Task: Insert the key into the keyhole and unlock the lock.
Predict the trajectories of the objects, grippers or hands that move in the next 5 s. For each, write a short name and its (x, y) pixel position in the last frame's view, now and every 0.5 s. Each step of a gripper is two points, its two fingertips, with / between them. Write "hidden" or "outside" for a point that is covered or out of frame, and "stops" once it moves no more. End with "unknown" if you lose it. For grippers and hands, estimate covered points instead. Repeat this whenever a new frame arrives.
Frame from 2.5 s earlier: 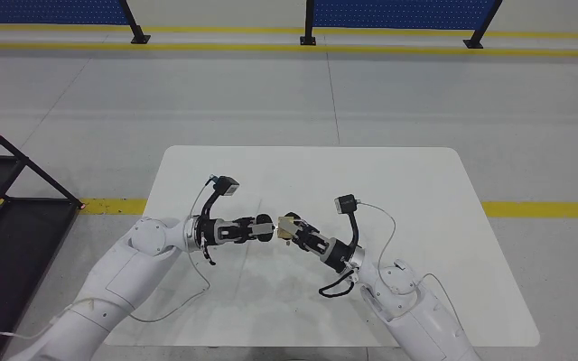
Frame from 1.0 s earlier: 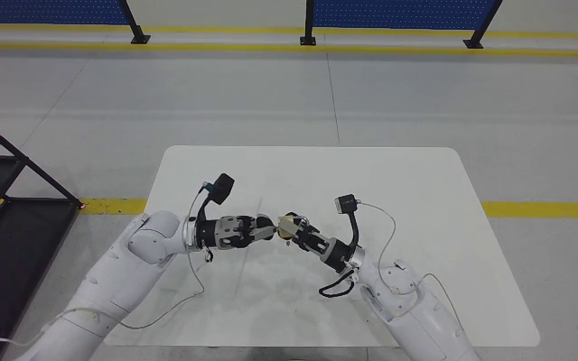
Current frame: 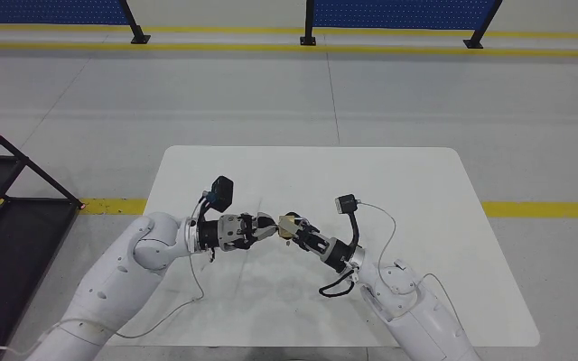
brass padlock: (292, 227) (292, 227) (292, 227) (292, 227) (292, 227) (292, 227) (292, 227) (291, 227) (286, 233) (281, 241) (280, 247)
small silver key: (276, 228) (276, 228) (276, 228) (275, 228) (275, 228) (275, 229) (275, 230) (274, 230) (271, 236) (267, 244) (268, 251)
left gripper: (278, 228)/(276, 227) (277, 229)/(276, 227) (276, 229)/(275, 227) (275, 229)/(275, 227) (275, 229)/(275, 227) (275, 230)/(275, 228) (275, 232)/(275, 230) (268, 230)/(263, 211) (252, 232)/(241, 199) (233, 236)/(216, 187) (222, 238)/(201, 180)
right gripper: (281, 222)/(283, 227) (281, 222)/(282, 227) (280, 222)/(282, 227) (280, 222)/(282, 227) (280, 222)/(282, 227) (280, 222)/(282, 227) (280, 222)/(282, 227) (279, 222)/(281, 227) (275, 228)/(277, 234) (270, 236)/(273, 242) (270, 243)/(274, 248)

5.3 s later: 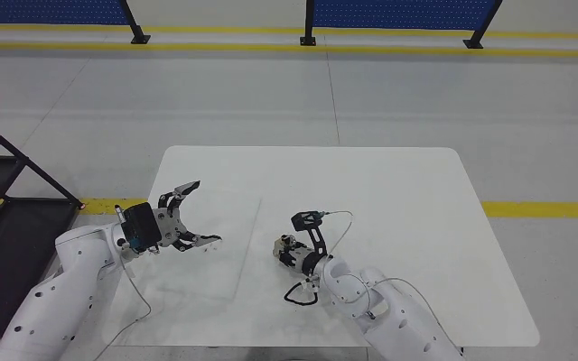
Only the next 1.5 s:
right gripper: (275, 245)/(279, 248) (280, 243)/(284, 246) (266, 245)/(293, 246) (267, 235)/(294, 242)

